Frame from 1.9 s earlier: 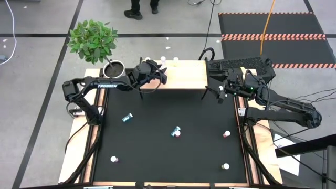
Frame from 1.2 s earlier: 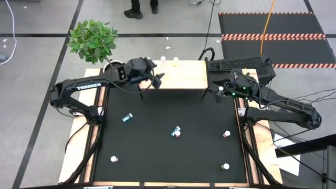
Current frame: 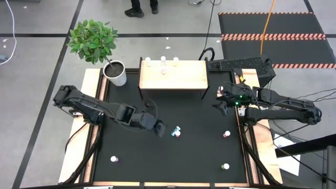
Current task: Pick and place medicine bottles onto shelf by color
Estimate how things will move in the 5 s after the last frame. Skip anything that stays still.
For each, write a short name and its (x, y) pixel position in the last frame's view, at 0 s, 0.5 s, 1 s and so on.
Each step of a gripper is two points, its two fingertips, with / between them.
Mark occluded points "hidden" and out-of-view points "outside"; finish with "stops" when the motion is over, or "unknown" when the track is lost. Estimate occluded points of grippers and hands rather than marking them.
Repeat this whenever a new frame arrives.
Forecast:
red bottle with white cap: (177, 134) (177, 134) (177, 134) (177, 134) (177, 134) (178, 132) (183, 125) (185, 99) (186, 67) (187, 50) (187, 53)
left gripper: (164, 131)/(166, 124) (176, 136)/(176, 127) (181, 138)/(179, 129) (180, 138)/(178, 130) (179, 137)/(177, 131) (180, 135)/(177, 129) (183, 127)/(183, 121) (186, 100)/(184, 94) (187, 68)/(185, 63) (189, 50)/(186, 45) (189, 53)/(186, 49)
right gripper: (212, 106)/(216, 98) (212, 112)/(215, 106) (213, 115)/(216, 109) (213, 115)/(216, 110) (213, 115)/(216, 109) (213, 114)/(216, 109) (208, 113)/(210, 107) (205, 104)/(208, 99) (202, 94)/(206, 90) (200, 88)/(205, 85) (201, 87)/(206, 84)

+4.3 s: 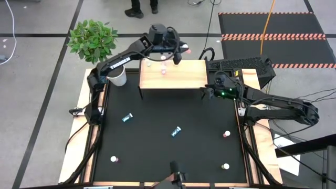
red bottle with white cap: (186, 49) (187, 52) (187, 56) (187, 60) stops
left gripper: (188, 49)/(186, 44) (189, 52)/(186, 48) (190, 56)/(186, 52) (190, 61)/(186, 56) (190, 63)/(186, 58) (189, 64)/(185, 58) (188, 64)/(185, 57) (182, 56)/(177, 49) (166, 70)/(162, 63) (148, 113)/(153, 107) (135, 121)/(132, 113)
right gripper: (200, 88)/(205, 85) (201, 87)/(206, 84) (201, 87)/(206, 84) (200, 87)/(206, 84) (200, 87)/(205, 84) (200, 87)/(205, 84) (200, 87)/(205, 84) (200, 86)/(205, 83) (199, 91)/(201, 85) (201, 109)/(198, 101) (197, 123)/(196, 115)

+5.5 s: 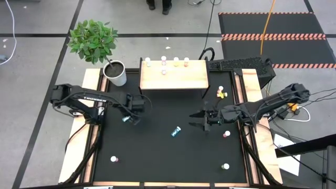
blue bottle with white cap: (127, 118) (127, 117) (127, 118) (135, 125) (160, 131) (171, 106) (174, 97) (174, 92) (176, 92) (176, 90) (176, 89)
left gripper: (133, 120)/(128, 112) (132, 118)/(127, 113) (132, 118)/(127, 114) (140, 124)/(135, 120) (157, 126)/(154, 121) (171, 103)/(172, 98) (175, 94)/(175, 88) (175, 88)/(174, 83) (177, 87)/(176, 83) stops
right gripper: (188, 123)/(189, 116) (186, 112)/(188, 106) (184, 106)/(187, 100) (185, 110)/(187, 106) (186, 120)/(188, 115) (183, 113)/(182, 107) (180, 102)/(180, 96) (180, 101)/(179, 95) (179, 97)/(178, 92) (179, 95)/(178, 90) (179, 93)/(178, 89)

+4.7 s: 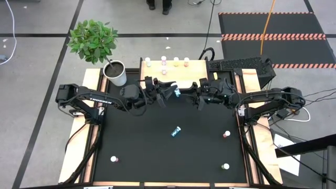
left gripper: (177, 86)/(176, 81) (177, 84)/(176, 79) (177, 81)/(176, 77) (177, 80)/(176, 76) (177, 81)/(176, 76) (177, 86)/(176, 79) (177, 90)/(176, 82) (179, 94)/(178, 85) (179, 91)/(178, 80) (181, 90)/(181, 80) (183, 90)/(183, 83)

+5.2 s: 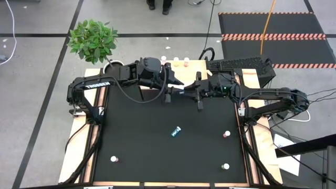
blue bottle with white cap: (181, 89) (171, 79) (163, 72) (158, 71) (152, 70) (149, 69) stops
left gripper: (184, 90)/(184, 84) (175, 78)/(174, 73) (167, 71)/(165, 66) (161, 70)/(158, 66) (155, 70)/(152, 66) (150, 69)/(145, 63) (141, 83)/(137, 74) (132, 115)/(134, 106) (152, 135)/(154, 126) (173, 155)/(175, 146) (190, 145)/(190, 136)
right gripper: (180, 94)/(183, 89) (181, 92)/(183, 83) (181, 90)/(183, 80) (182, 89)/(184, 79) (182, 87)/(186, 78) (186, 85)/(190, 76) (190, 90)/(195, 83) (191, 108)/(196, 102) (202, 116)/(204, 110) (213, 125)/(213, 118) (217, 114)/(219, 108)

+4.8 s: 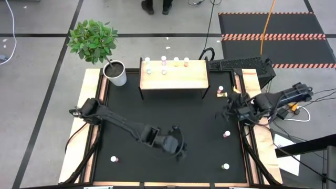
left gripper: (184, 155)/(186, 145) (198, 129)/(195, 121) (191, 131)/(188, 122) (176, 126)/(174, 118) (165, 96)/(164, 88) (168, 81)/(166, 74) (166, 82)/(164, 75) (166, 80)/(164, 73) (166, 80)/(164, 73) (167, 80)/(165, 73) (184, 83)/(180, 77)
right gripper: (216, 119)/(217, 112) (219, 108)/(222, 101) (216, 97)/(218, 90) (217, 98)/(219, 91) (219, 98)/(222, 91) (219, 96)/(222, 90) (222, 98)/(223, 91) (223, 98)/(223, 91) (224, 97)/(223, 91) (225, 93)/(222, 89) (223, 92)/(219, 87)

